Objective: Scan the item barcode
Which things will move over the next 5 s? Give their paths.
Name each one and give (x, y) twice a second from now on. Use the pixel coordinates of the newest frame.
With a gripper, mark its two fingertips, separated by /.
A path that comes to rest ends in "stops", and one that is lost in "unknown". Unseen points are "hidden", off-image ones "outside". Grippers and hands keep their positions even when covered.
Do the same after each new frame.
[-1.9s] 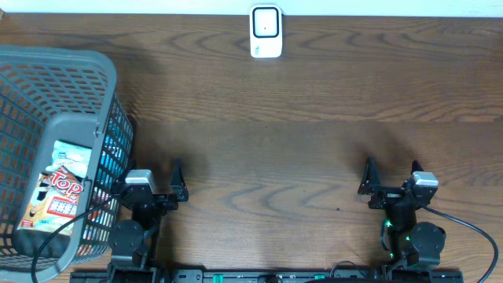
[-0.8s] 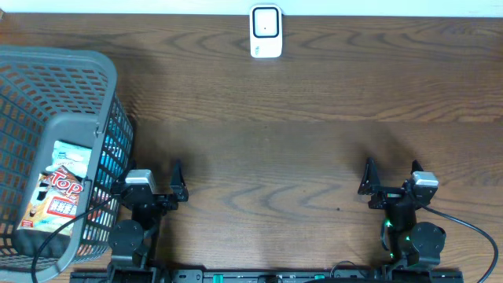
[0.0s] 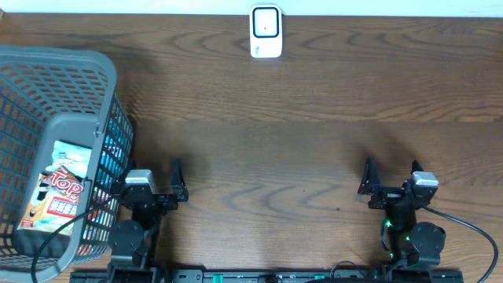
robot's left gripper: (136, 161)/(177, 161) (136, 161)/(177, 161) (136, 161)/(177, 161) (136, 161)/(177, 161) (136, 161)/(177, 160) (150, 152)/(188, 158) (144, 136)/(183, 146) (158, 106)/(197, 117) (107, 82)/(162, 83) (57, 99)/(112, 81) (26, 210)/(50, 166)

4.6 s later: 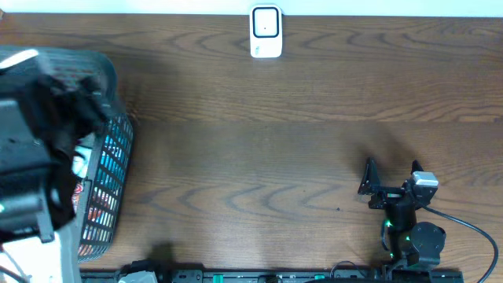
small orange tissue pack: (86, 244) hidden hidden hidden hidden (67, 229) (59, 228) (57, 233) (61, 234) hidden hidden
robot's left gripper: (34, 116)/(83, 87) (32, 216)/(54, 174) (66, 246)/(84, 213) (70, 241)/(83, 217) (77, 245)/(89, 222) (82, 234)/(83, 233) (27, 197)/(27, 196) (15, 191)/(32, 149) (44, 239)/(58, 207) (49, 259)/(57, 229) (54, 259)/(62, 227)

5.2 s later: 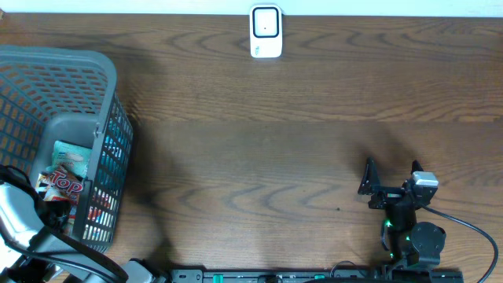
small orange tissue pack: hidden hidden hidden hidden hidden (218, 104) hidden hidden hidden (242, 150) (242, 150)
robot's left gripper: (53, 260)/(62, 226) (45, 259)/(53, 218) (59, 251)/(63, 237) (30, 230)/(31, 227) (52, 106)/(53, 103) (235, 110)/(238, 111) (257, 145)/(260, 146) (241, 152)/(257, 158) (227, 142)/(263, 155) (200, 127)/(247, 134) (127, 143)/(176, 129)

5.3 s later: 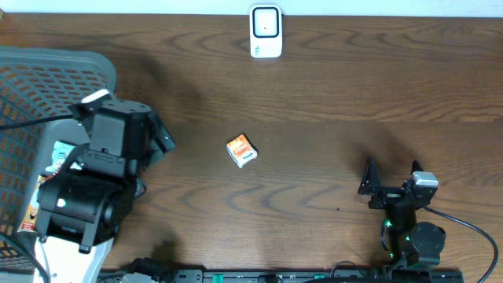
red Top chocolate bar: hidden hidden (75, 191) hidden hidden (55, 141) (158, 100) (255, 108) (269, 123) (266, 131) (266, 131)
robot's left gripper: (106, 146)/(152, 122) (44, 169)/(81, 127) (25, 219)/(39, 171) (71, 211)/(88, 183) (88, 202)/(89, 201) (55, 152)/(56, 150) (171, 113)/(172, 113) (259, 122)/(260, 121) (271, 134)/(272, 134) (257, 147)/(289, 133) (253, 121)/(289, 109)

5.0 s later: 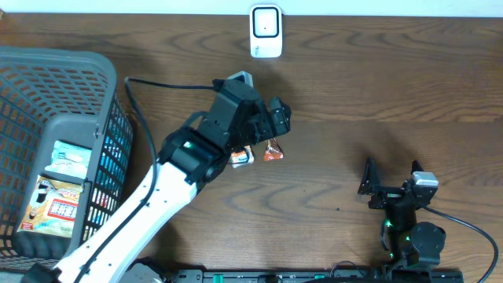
pale teal wipes pack: (73, 160) hidden hidden (73, 160) (73, 160) hidden hidden (69, 173) (68, 173) (68, 173) hidden
robot's left gripper: (252, 121)/(288, 109) (207, 107)/(245, 94) (96, 108)/(149, 90) (33, 178)/(66, 133) (64, 163)/(97, 134) (93, 175)/(126, 156) (97, 175)/(120, 160) (87, 172)/(101, 161) (52, 156)/(81, 134) (92, 167)/(121, 153) (104, 169)/(121, 161)

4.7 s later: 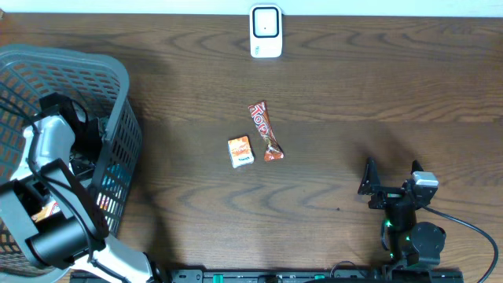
grey plastic basket: (59, 161) (59, 161) (59, 161) (60, 161) (62, 162) (63, 162) (70, 163) stops
blue mouthwash bottle: (102, 156) (101, 156) (101, 156) (92, 147) (73, 137) (63, 134) (84, 103) (128, 70) (245, 77) (281, 99) (293, 124)
pale teal wipes pack: hidden hidden hidden (69, 173) (73, 172) (75, 171) (84, 167) hidden (86, 167) stops
robot's left gripper: (100, 172)/(128, 159) (104, 169)/(121, 159) (103, 169)/(121, 157) (99, 170)/(119, 157) (71, 153)/(93, 136) (64, 155)/(86, 135) (87, 128)/(110, 111) (123, 86)/(146, 75) (237, 87)/(261, 86) (298, 139)/(319, 141) (294, 156)/(315, 159)

